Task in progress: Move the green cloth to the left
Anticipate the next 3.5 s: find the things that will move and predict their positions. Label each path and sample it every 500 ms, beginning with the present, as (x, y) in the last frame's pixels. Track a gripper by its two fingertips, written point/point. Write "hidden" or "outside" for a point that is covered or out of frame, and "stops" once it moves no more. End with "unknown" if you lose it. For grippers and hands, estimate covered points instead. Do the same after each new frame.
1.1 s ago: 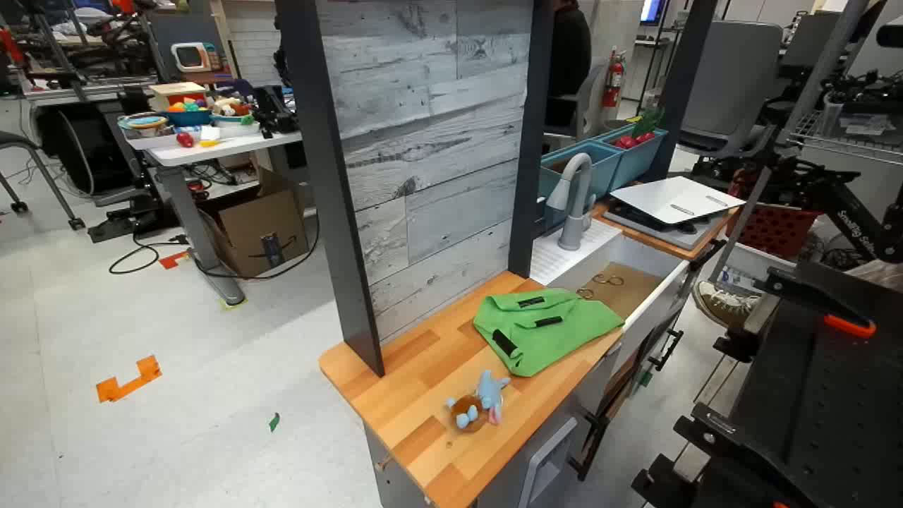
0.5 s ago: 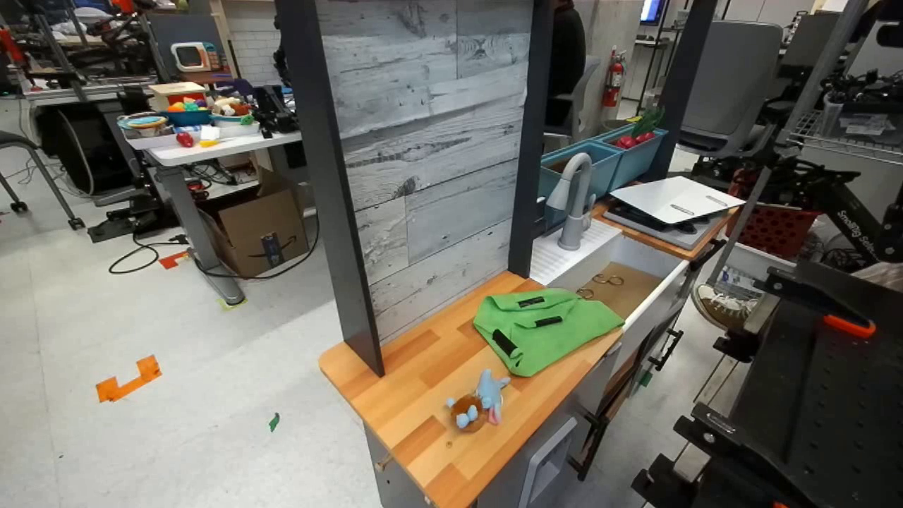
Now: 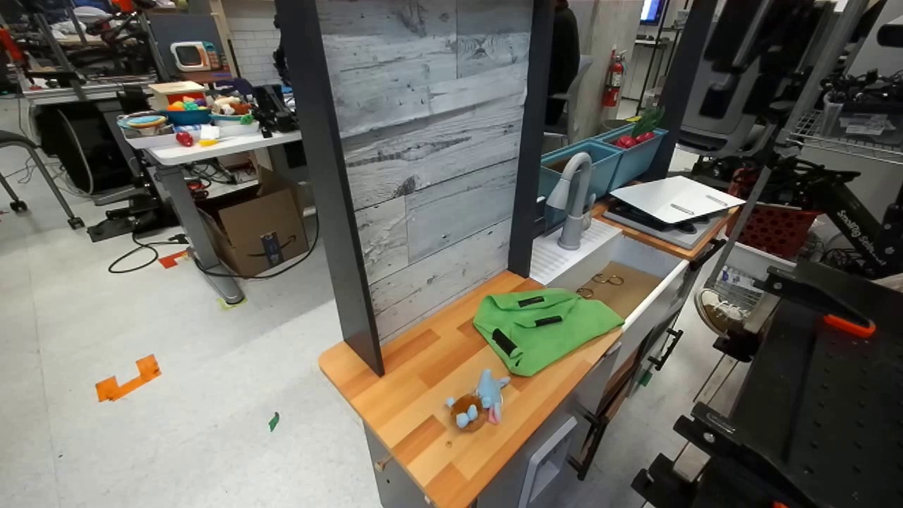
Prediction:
green cloth: (543, 327) (543, 327) (543, 327) (542, 327) (526, 325) (503, 332) (480, 340) (459, 347)
gripper: (750, 116)/(712, 119) (652, 227)/(604, 243) (633, 285)/(588, 303) (608, 302)/(565, 319) (581, 307)/(538, 324) (551, 311)/(508, 328) (517, 323)/(472, 342) (501, 319)/(455, 339)

